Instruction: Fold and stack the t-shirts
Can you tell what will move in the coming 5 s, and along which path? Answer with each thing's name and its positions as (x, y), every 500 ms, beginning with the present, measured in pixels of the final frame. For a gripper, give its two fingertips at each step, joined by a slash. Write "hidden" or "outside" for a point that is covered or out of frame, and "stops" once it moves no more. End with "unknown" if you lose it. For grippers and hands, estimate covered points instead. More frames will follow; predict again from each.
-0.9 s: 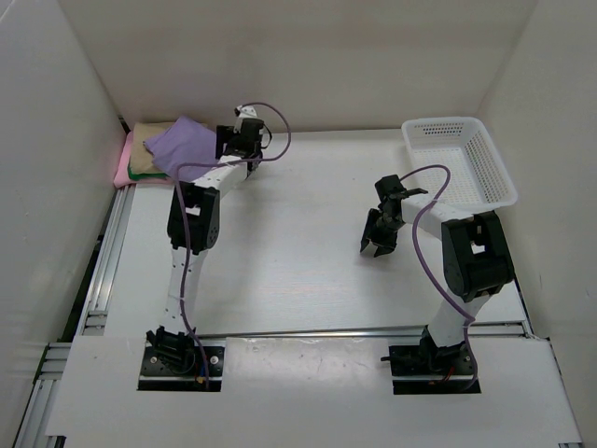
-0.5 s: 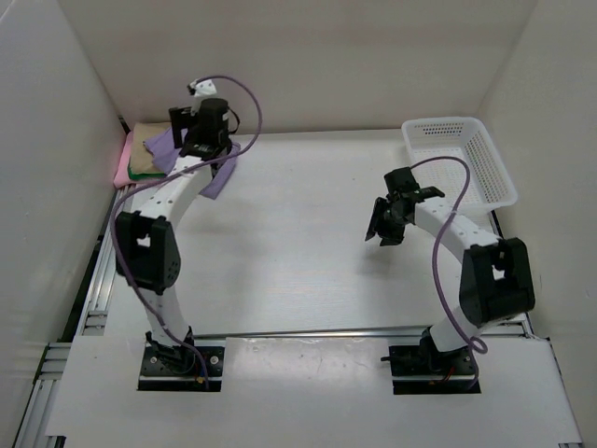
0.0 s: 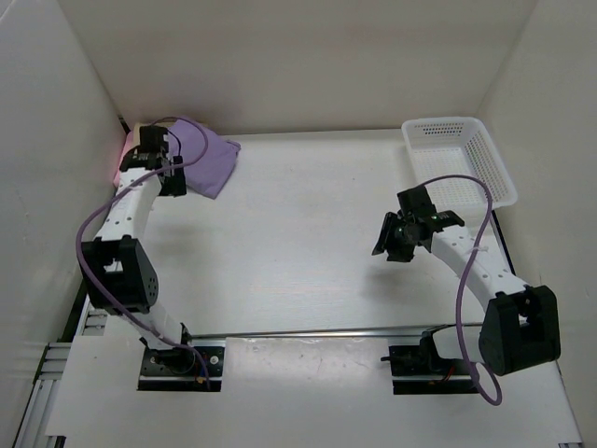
folded purple t-shirt: (195, 157) (195, 157) (195, 157) (196, 158) (199, 160) stops
robot's left gripper: (141, 195)/(172, 193) (146, 139)/(173, 135) (148, 143)/(173, 138) (156, 141)/(175, 138) (175, 151)/(175, 151) (176, 150)/(177, 150) (177, 141)/(177, 141) (171, 151)/(187, 149) (176, 152)/(180, 152) (162, 157)/(184, 154) (128, 135)/(152, 129)
robot's right gripper: (374, 252)/(387, 257) (371, 259)/(384, 264) (373, 255)/(388, 260) (363, 259)/(378, 261) stops

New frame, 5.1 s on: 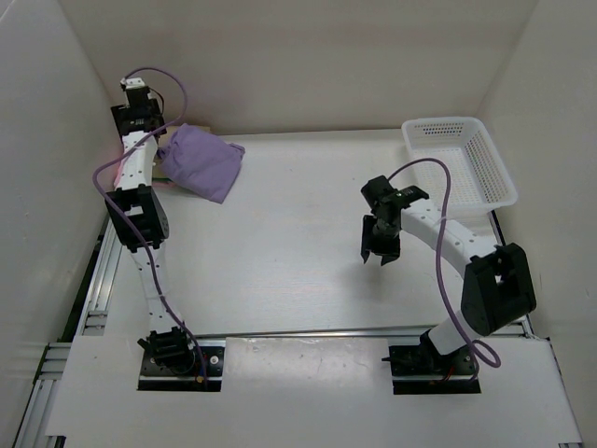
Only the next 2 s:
robot's left gripper: (128, 135)/(151, 130) (153, 140)/(176, 137) (152, 149)/(174, 145) (123, 170)/(155, 165) (131, 291)/(163, 287)
robot's right gripper: (366, 261)/(381, 263) (368, 264)/(383, 267) (371, 263)/(385, 266) (382, 252)/(410, 259) (393, 276)/(424, 288)

